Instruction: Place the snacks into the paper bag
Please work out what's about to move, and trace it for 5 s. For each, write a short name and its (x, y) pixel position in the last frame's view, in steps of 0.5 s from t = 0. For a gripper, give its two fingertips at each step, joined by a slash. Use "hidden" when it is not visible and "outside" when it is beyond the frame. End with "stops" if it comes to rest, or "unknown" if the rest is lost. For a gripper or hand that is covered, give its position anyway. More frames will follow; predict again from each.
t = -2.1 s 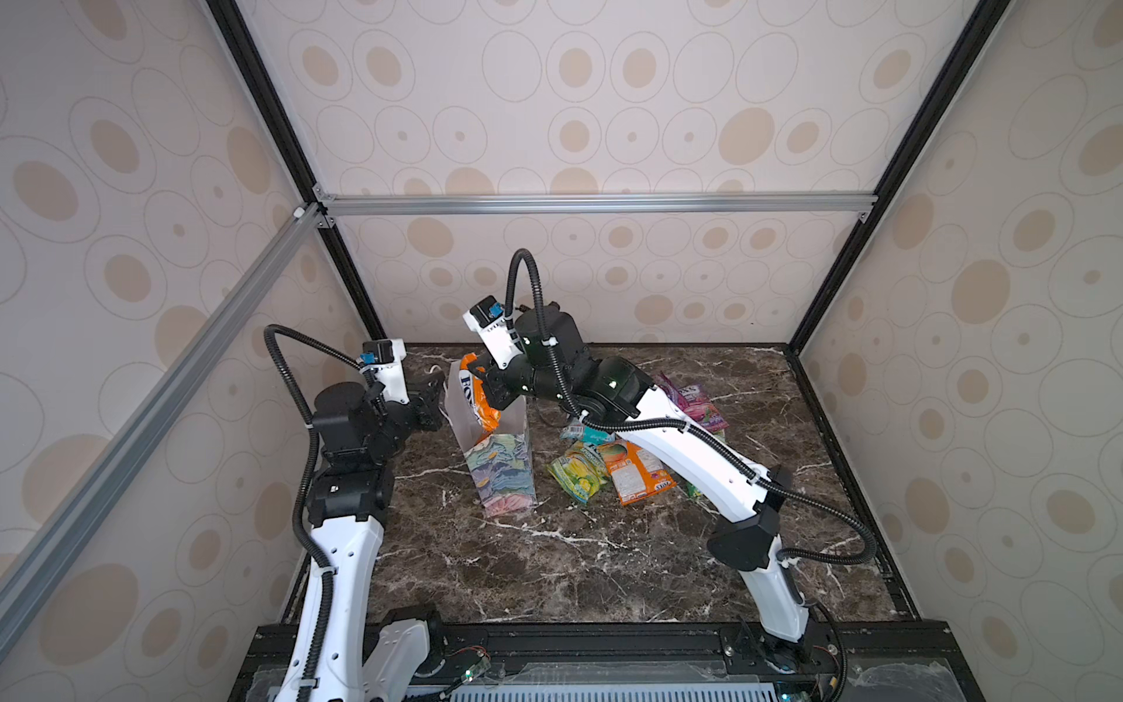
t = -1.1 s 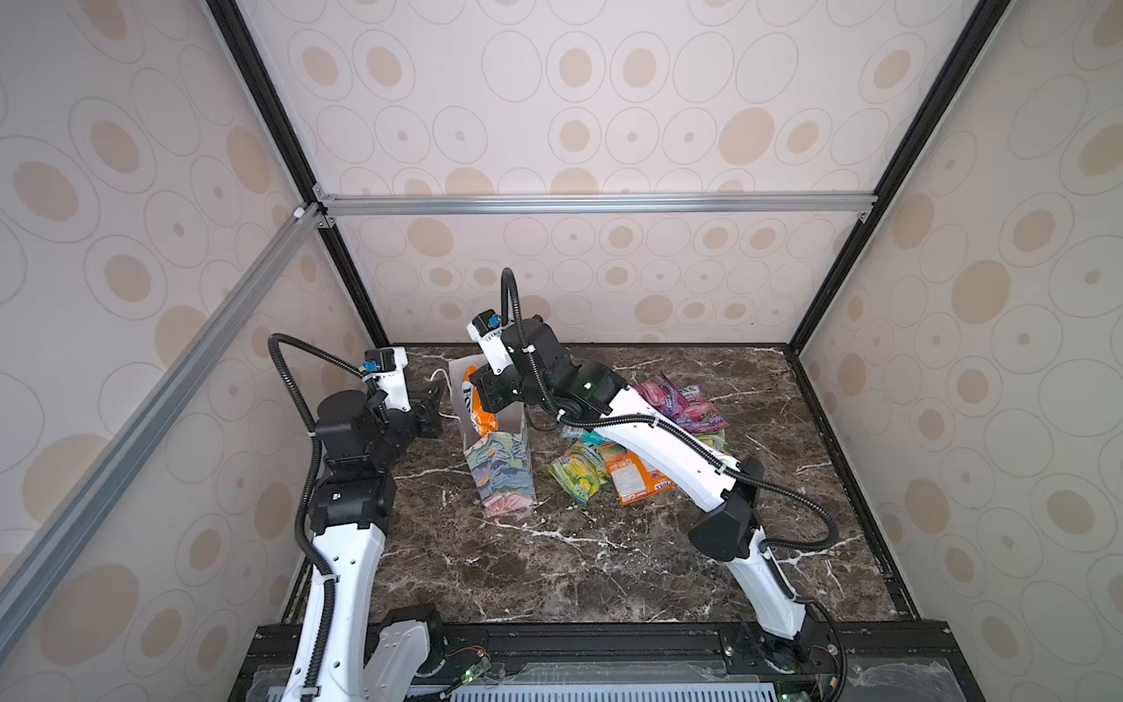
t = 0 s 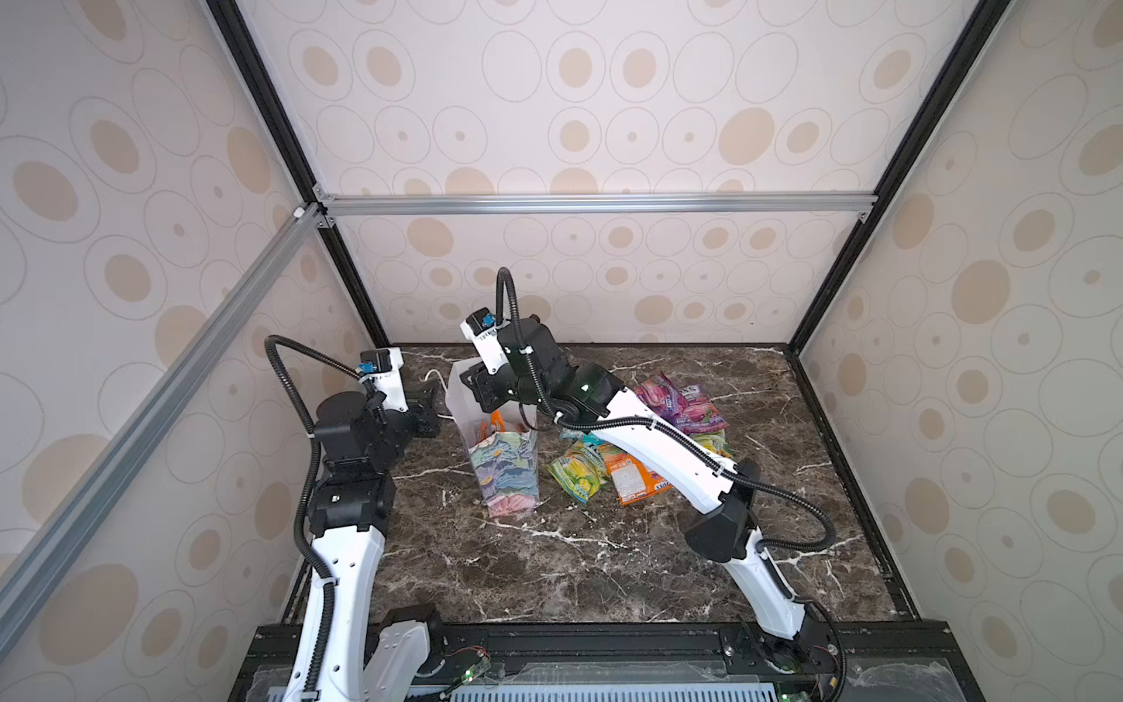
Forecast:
right gripper: (460, 379)/(475, 367) (480, 408)/(496, 393) (563, 441)/(578, 428) (655, 462)/(671, 449) (710, 479)/(724, 465) (721, 490)/(737, 474) (724, 500)/(740, 483) (722, 498)/(738, 483) (718, 494)/(734, 480) stops

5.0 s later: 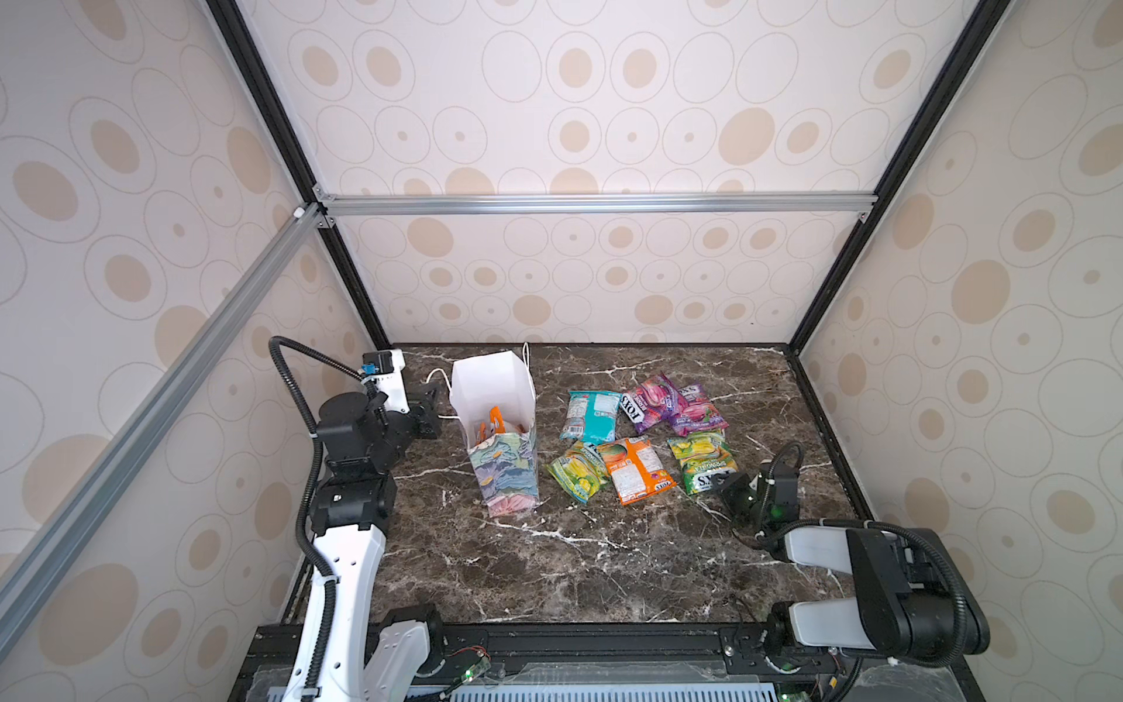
green-yellow Fox's packet: (702, 463) (704, 463) (711, 464) (719, 460) (721, 444) (683, 421) (653, 401) (625, 379) (586, 362) (537, 355) (513, 359)
right gripper: (719, 486)/(726, 479) (719, 486)/(725, 481) (724, 486)/(730, 481) (728, 477)/(733, 472) (725, 451)/(730, 446) (691, 432)/(695, 426) (665, 413)/(669, 407) (642, 391)/(646, 386) (606, 376)/(609, 369) (559, 368)/(563, 361) (527, 370)/(530, 363)

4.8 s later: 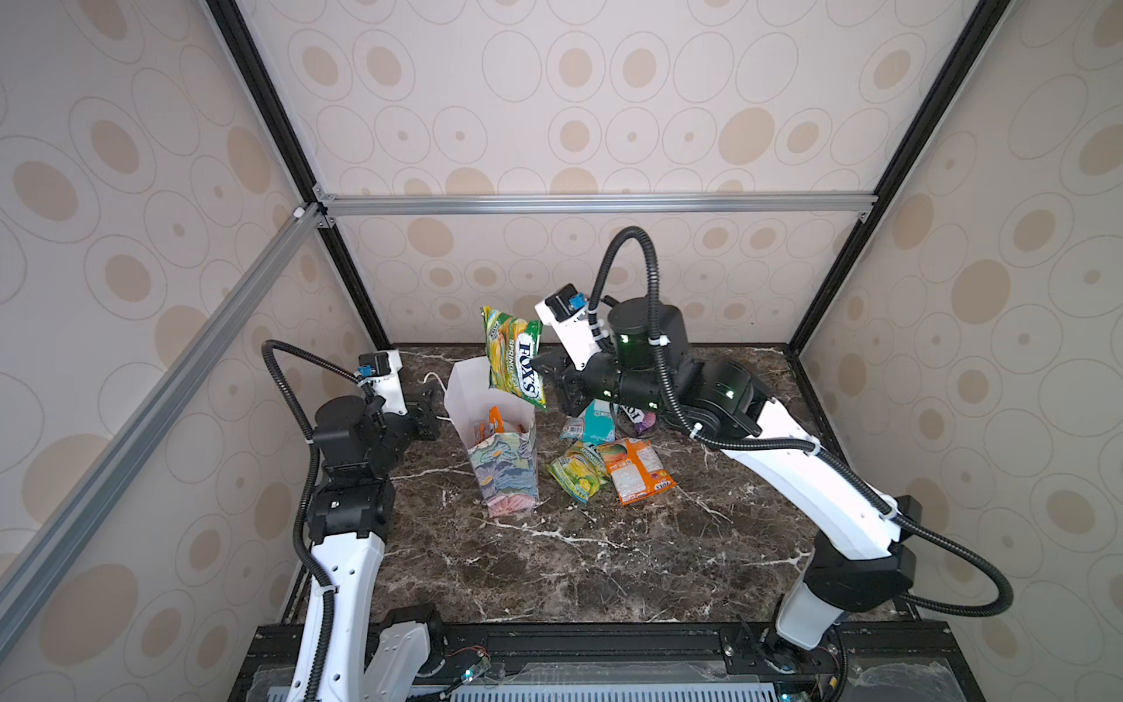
green-yellow Fox's packet: (514, 356) (511, 362) (505, 369) (500, 377) (510, 402) (518, 418) stops
right gripper: (532, 367)/(535, 360) (520, 374)/(523, 368) (508, 381)/(512, 376) (500, 388)/(505, 383) (497, 388)/(508, 381) (497, 391)/(513, 381) (506, 397)/(524, 385) (579, 407)/(597, 396) (661, 447)/(677, 436) (680, 482)/(694, 469) (679, 502)/(693, 488)

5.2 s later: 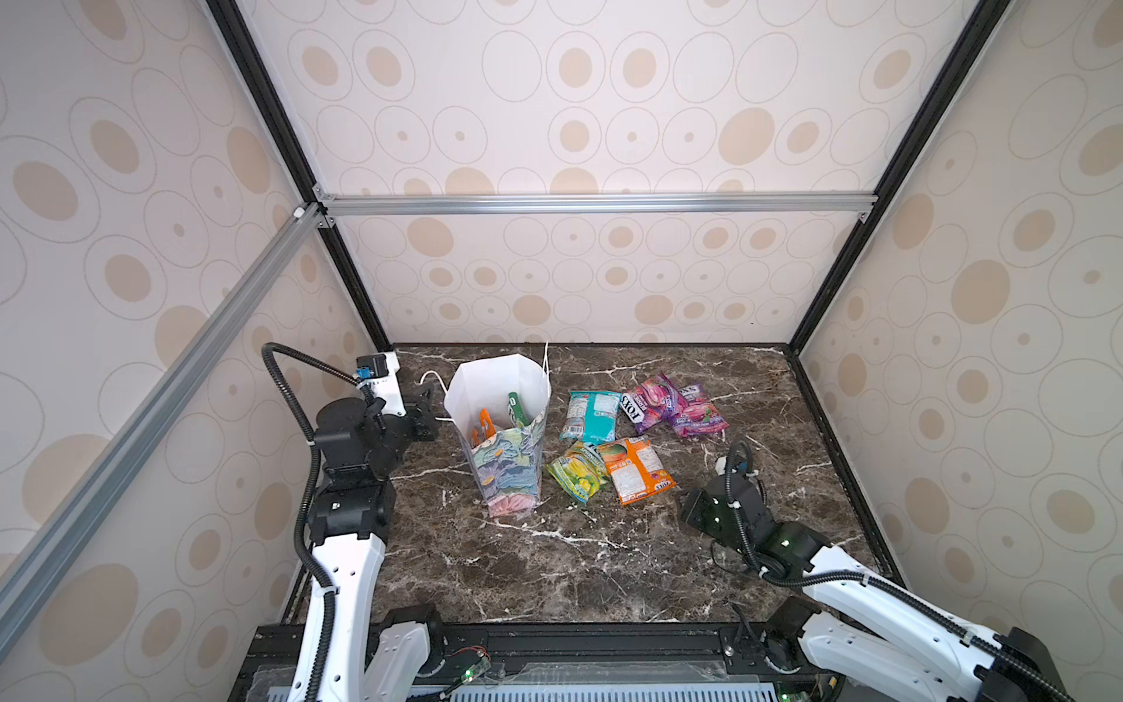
right gripper: (677, 505)/(691, 491) (666, 499)/(682, 484) (659, 497)/(676, 481) (661, 504)/(677, 486) (661, 504)/(675, 489) (661, 502)/(672, 490) (660, 501)/(669, 491) (662, 492)/(669, 484) (664, 480)/(670, 475) (662, 470)/(668, 464) (655, 453)/(660, 447)

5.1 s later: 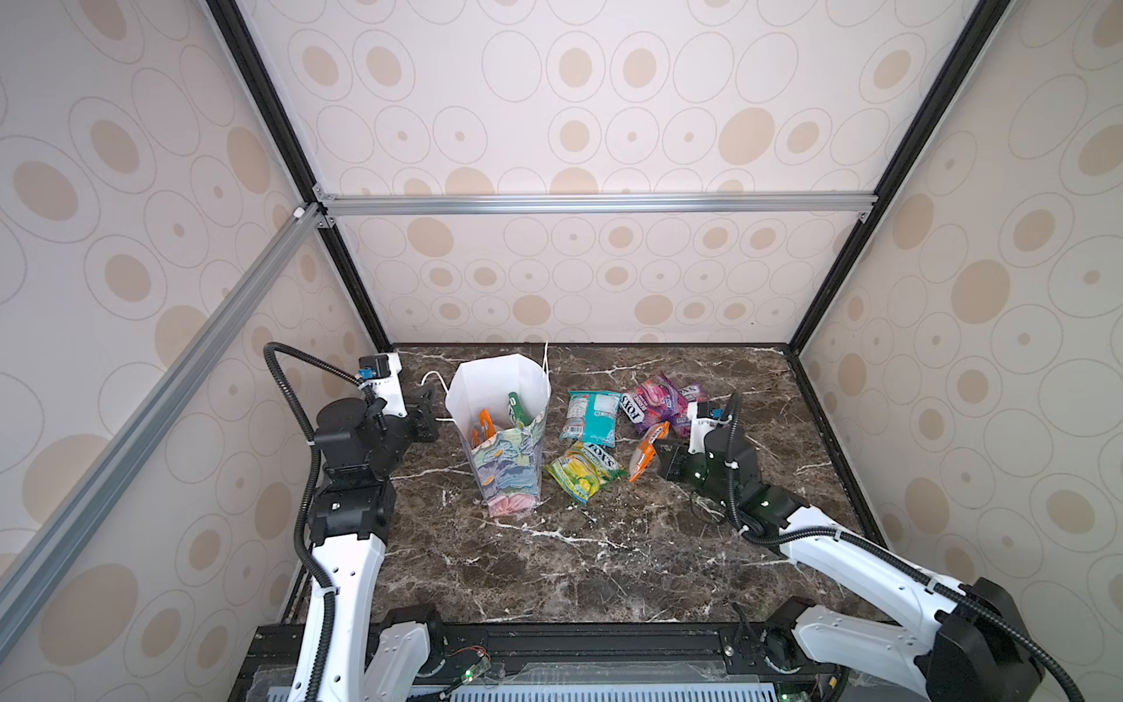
orange snack packet: (648, 451) (644, 442) (632, 430) (612, 409) (583, 395) (540, 386) (497, 377) (478, 382) (472, 395) (474, 403) (472, 414)
right gripper: (653, 448)/(658, 442) (649, 435)/(653, 430) (633, 421)/(637, 416) (614, 397)/(618, 391) (584, 383)/(588, 377) (540, 372)/(543, 367) (493, 362)/(497, 356) (472, 365)/(476, 360) (465, 379)/(469, 374) (466, 388)/(469, 381) (467, 393)/(477, 380)

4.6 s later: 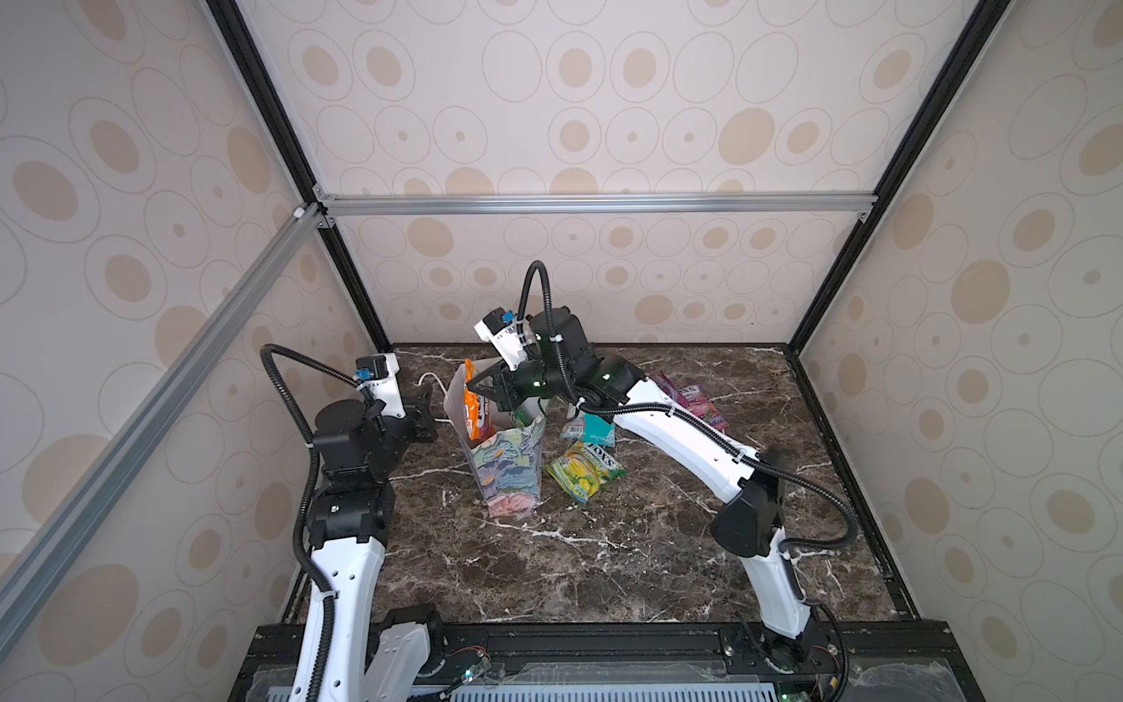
right gripper: (467, 388)/(470, 381) (467, 394)/(479, 379) (475, 393)/(488, 377) (556, 426)/(563, 411) (617, 455)/(625, 442) (638, 477)/(647, 463) (635, 488)/(644, 473) (624, 487)/(632, 473) (619, 482)/(627, 468) (609, 477)/(619, 464) (604, 471)/(613, 462)

